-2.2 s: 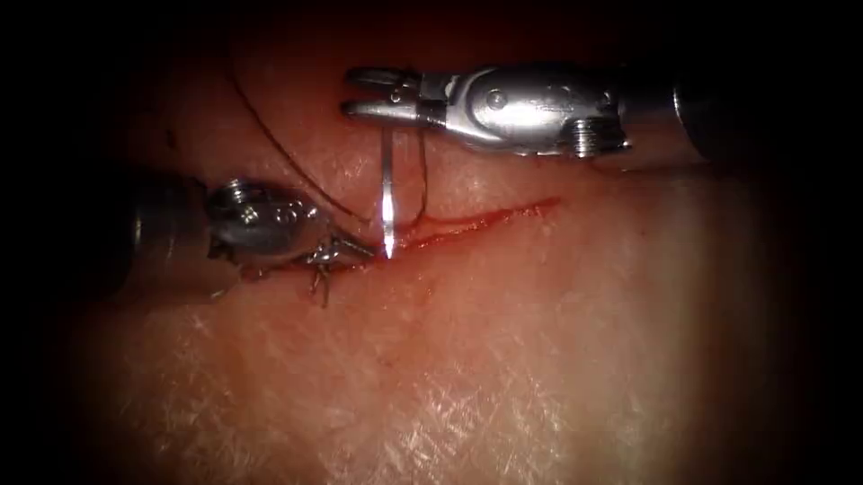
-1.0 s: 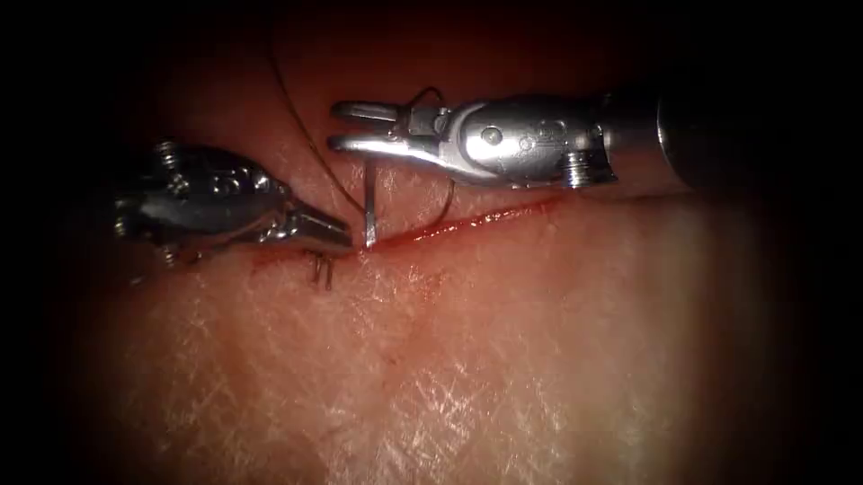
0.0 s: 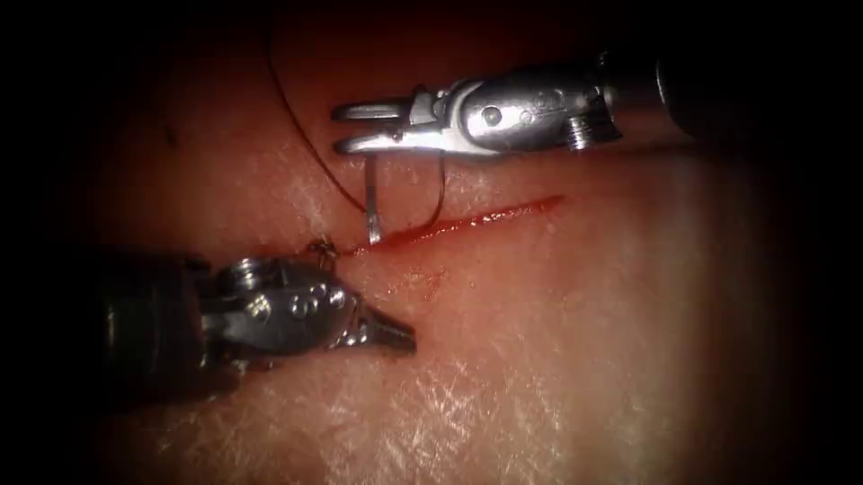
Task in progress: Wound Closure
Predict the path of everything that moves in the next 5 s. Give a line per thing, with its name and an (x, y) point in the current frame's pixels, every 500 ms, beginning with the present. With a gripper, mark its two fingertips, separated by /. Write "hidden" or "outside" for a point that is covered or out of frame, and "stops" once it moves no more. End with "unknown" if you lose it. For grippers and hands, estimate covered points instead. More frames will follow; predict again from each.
curved suture needle: (371, 189) (371, 189) (370, 194) (368, 198) (366, 205) (372, 204) (380, 186) (380, 185) (374, 192) (370, 202) (372, 209)
thin dark suture thread: (355, 178) (354, 178) (357, 177) (358, 176) (358, 174) (361, 172) (368, 171) (369, 170) (366, 167) (364, 160) (367, 154)
left gripper: (414, 333)/(414, 349) (411, 330)/(411, 346) (403, 329)/(403, 345) (396, 331)/(395, 345) (391, 331)/(389, 345) (386, 332)/(385, 347) (384, 339)/(383, 354) (393, 347)/(392, 365) (391, 346)/(389, 361) (389, 347)/(387, 361) (389, 353)/(387, 366)
right gripper: (332, 113)/(333, 147) (334, 113)/(337, 147) (331, 120)/(336, 154) (325, 127)/(332, 160) (311, 135)/(319, 169) (311, 136)/(317, 168) (331, 120)/(332, 147) (332, 113)/(331, 141) (323, 122)/(322, 149) (313, 136)/(314, 162) (318, 148)/(316, 172)

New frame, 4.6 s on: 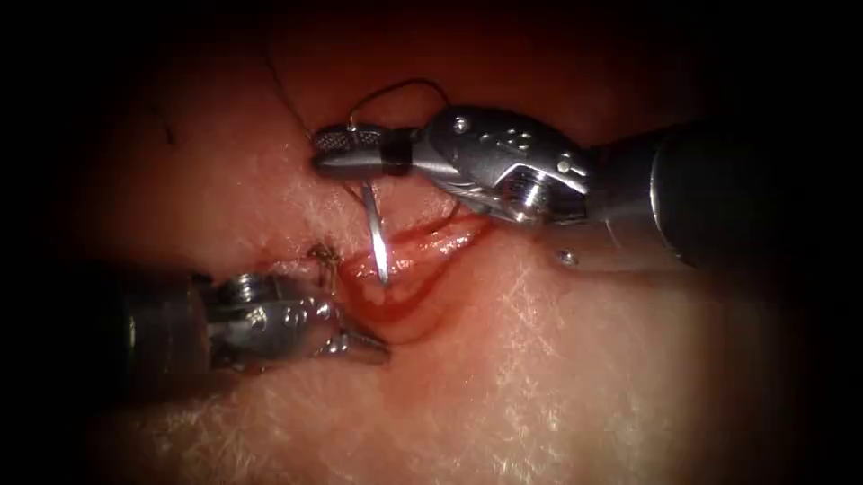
curved suture needle: (369, 203) (373, 210) (369, 220) (376, 233) (381, 268) (384, 308) (387, 307) (388, 278) (390, 249) stops
thin dark suture thread: (364, 159) (367, 152) (370, 151) (376, 151) (381, 151) (386, 152) (391, 152) (394, 151) stops
left gripper: (388, 348)/(387, 361) (389, 354)/(387, 367) (388, 362)/(385, 372) (381, 366)/(378, 375) (380, 362)/(377, 371) (381, 355)/(378, 365) (384, 350)/(382, 367) (387, 345)/(387, 376) (391, 339)/(392, 384) (406, 321)/(409, 397) (400, 313)/(404, 379)
right gripper: (311, 139)/(313, 164) (319, 150)/(317, 174) (316, 166)/(311, 192) (326, 183)/(317, 208) (328, 217)/(319, 241) (326, 255)/(317, 278) (355, 260)/(351, 292) (405, 242)/(408, 291) (456, 224)/(465, 290) (481, 265)/(497, 340) (493, 287)/(511, 360)

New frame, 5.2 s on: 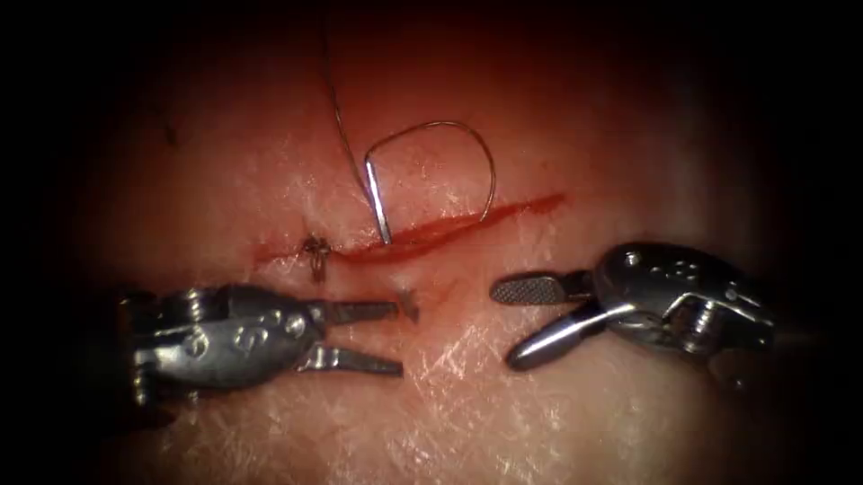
curved suture needle: (388, 244) (388, 242) (390, 242) (397, 265) (405, 302) (394, 324) (319, 128) (274, 63) (271, 72) (269, 69) (263, 51)
thin dark suture thread: (399, 150) (398, 148) (398, 148) (395, 159) (388, 177) (358, 183) (360, 179) (356, 159) (362, 154) (359, 154) (356, 149)
left gripper: (398, 309)/(403, 369) (419, 272)/(436, 373) (440, 273)/(449, 326) (446, 303)/(454, 333) (444, 344)/(448, 379) (430, 369)/(425, 412) (366, 164)/(368, 212) (320, 96)/(328, 142) (316, 105)/(323, 154) (311, 102)/(318, 155) (299, 92)/(307, 148)
right gripper: (489, 291)/(507, 362) (488, 294)/(504, 366) (485, 294)/(502, 365) (484, 295)/(500, 366) (481, 297)/(498, 367) (477, 298)/(492, 370) (466, 289)/(481, 362) (428, 243)/(433, 319) (410, 241)/(405, 312) (422, 231)/(419, 302) (395, 230)/(388, 310)

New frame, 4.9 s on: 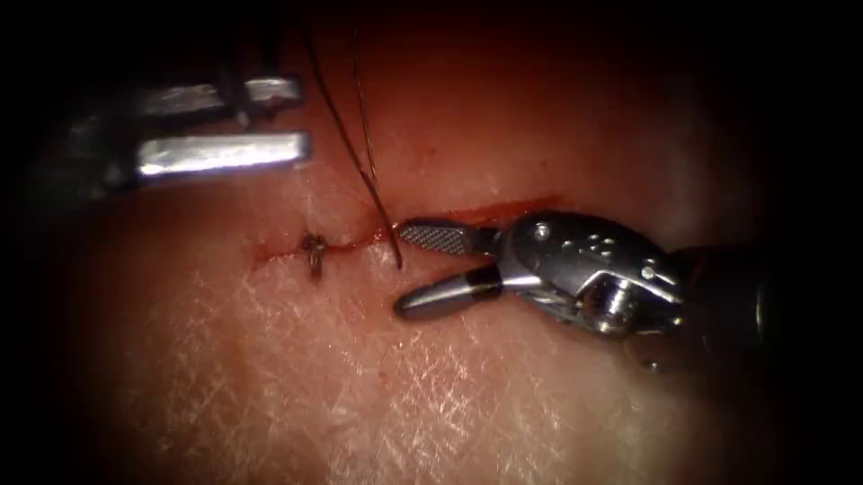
curved suture needle: (263, 48) (263, 58) (268, 82) (264, 165) (160, 129) (121, 110) (146, 112) (180, 129) (167, 109) (147, 94) (182, 127)
thin dark suture thread: (356, 148) (355, 150) (363, 157) (388, 193) (353, 237) (359, 231) (414, 187) (447, 193) (461, 199) (487, 189) (508, 196)
left gripper: (299, 90)/(307, 145) (300, 97)/(307, 157) (304, 127)/(311, 186) (294, 231)/(298, 289) (171, 186)/(175, 241) (122, 162)/(127, 213) (151, 165)/(157, 212) (193, 180)/(201, 223) (177, 160)/(185, 199) (157, 142)/(165, 179) (193, 181)/(200, 221)
right gripper: (399, 230)/(394, 310) (382, 233)/(371, 301) (383, 270)/(381, 288) (430, 341)/(428, 374) (410, 362)/(409, 451) (403, 316)/(393, 414) (410, 299)/(401, 349) (460, 392)/(456, 420) outside (498, 368)/(492, 469) (532, 410)/(526, 474)

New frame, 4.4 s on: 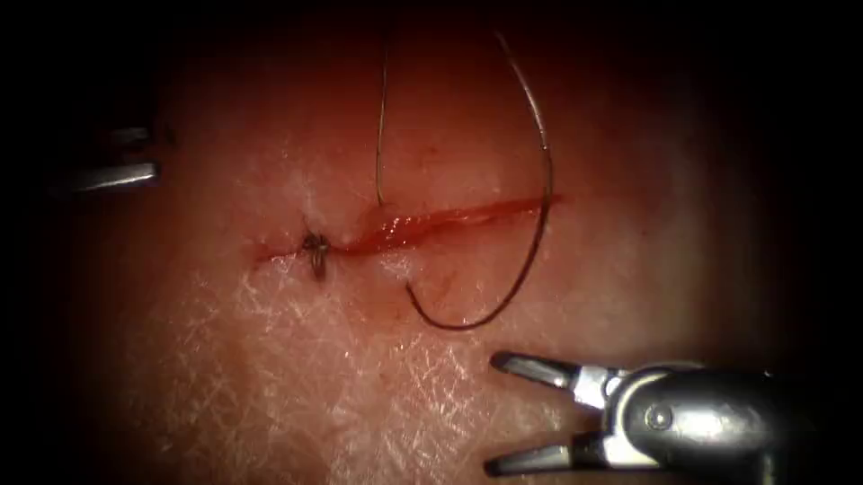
curved suture needle: (140, 88) (175, 120) (209, 153) (244, 186) (200, 145) (190, 139) (206, 159) (206, 161) (208, 163) stops
thin dark suture thread: (483, 187) (503, 195) (524, 203) (545, 210) (559, 237) (566, 255) (558, 254) (546, 235) (547, 234) (556, 252) (556, 254)
left gripper: (150, 135)/(158, 171) (186, 173)/(193, 212) (222, 211)/(229, 254) (259, 249)/(264, 295) (210, 200)/(215, 243) (200, 188)/(206, 232) (220, 209)/(225, 254) (219, 211)/(224, 255) (221, 212)/(226, 256) stops
right gripper: (491, 360)/(485, 467) (525, 401)/(520, 473) (559, 443)/(554, 479) (593, 483)/(588, 483) (585, 407)/(574, 474) (507, 324)/(489, 422) (403, 304)/(392, 351) (415, 303)/(397, 367) (446, 317)/(418, 414) (461, 355)/(433, 455) (467, 322)/(441, 418)

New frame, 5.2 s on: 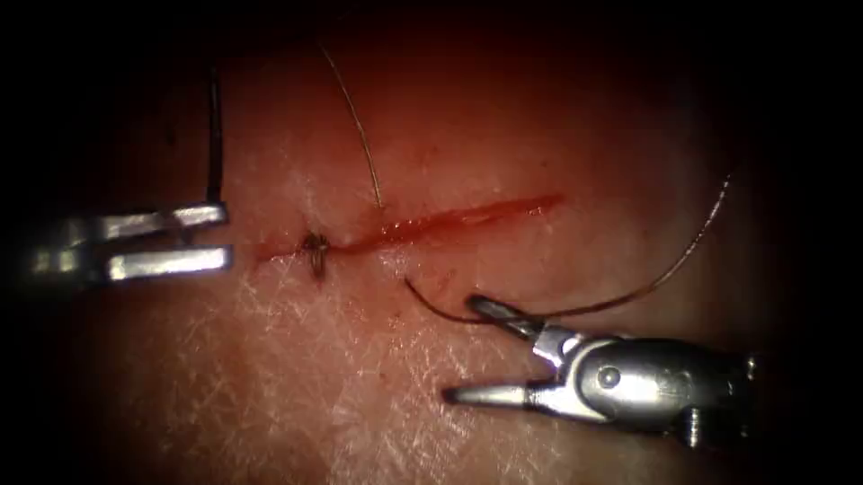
curved suture needle: (213, 166) (215, 160) (217, 154) (227, 135) (230, 133) (230, 138) (232, 141) (229, 141) (224, 139) (210, 127) (209, 129)
thin dark suture thread: (556, 253) (532, 309) (508, 364) (468, 373) (448, 376) (446, 375) (445, 375) (452, 350) (507, 279) (418, 330) (276, 303)
left gripper: (227, 213)/(232, 257) (228, 209)/(233, 256) (229, 206)/(235, 255) (243, 186)/(247, 233) (247, 186)/(251, 233) (246, 193)/(251, 240) (248, 195)/(252, 242) (245, 197)/(249, 244) (239, 194)/(243, 241) (220, 183)/(225, 237) (216, 187)/(221, 240)
right gripper: (468, 302)/(444, 395) (535, 371)/(522, 429) (603, 441)/(600, 463) (667, 454)/(648, 479) (534, 463)/(511, 483) (435, 385)/(410, 432) (448, 253)/(415, 345) (401, 249)/(379, 341) (392, 290)/(388, 309) (445, 459)/(440, 481) outside

